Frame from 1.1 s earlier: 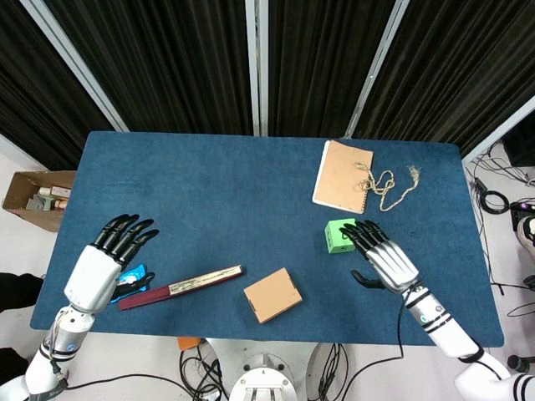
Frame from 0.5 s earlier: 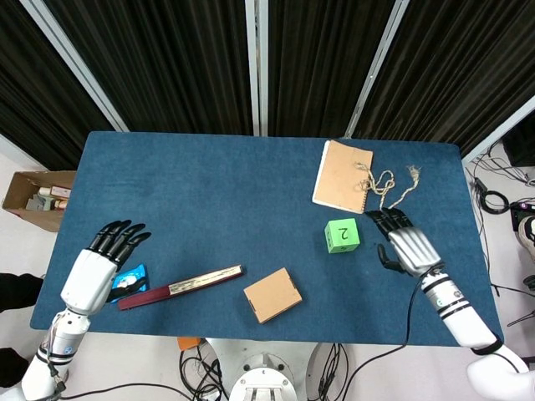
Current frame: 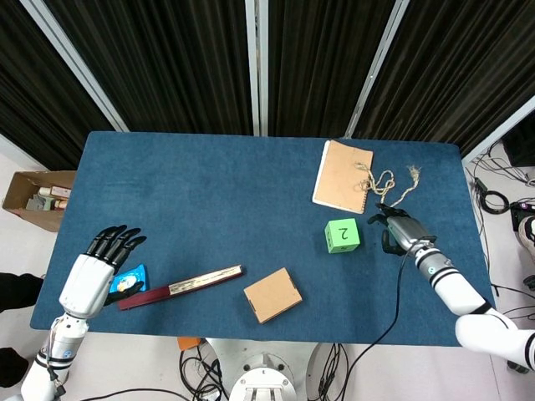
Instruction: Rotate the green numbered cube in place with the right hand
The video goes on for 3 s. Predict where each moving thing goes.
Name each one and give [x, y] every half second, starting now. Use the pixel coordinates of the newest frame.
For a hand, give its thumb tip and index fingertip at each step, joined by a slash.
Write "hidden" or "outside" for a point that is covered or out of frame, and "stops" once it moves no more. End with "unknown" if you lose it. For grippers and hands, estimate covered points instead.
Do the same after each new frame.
green numbered cube: [342, 236] [340, 235] [323, 236] [311, 241] [310, 245] stops
left robot hand: [143, 283]/[146, 238] [143, 283]/[146, 238] [141, 283]/[145, 237] [138, 282]/[141, 236] [137, 282]/[141, 236] [131, 279]/[132, 233] [107, 278]/[102, 232]
right robot hand: [385, 232]/[369, 222] [368, 231]/[353, 220] [336, 232]/[321, 218] [307, 234]/[296, 224] [290, 234]/[282, 217] [305, 240]/[291, 209] [376, 252]/[374, 206]

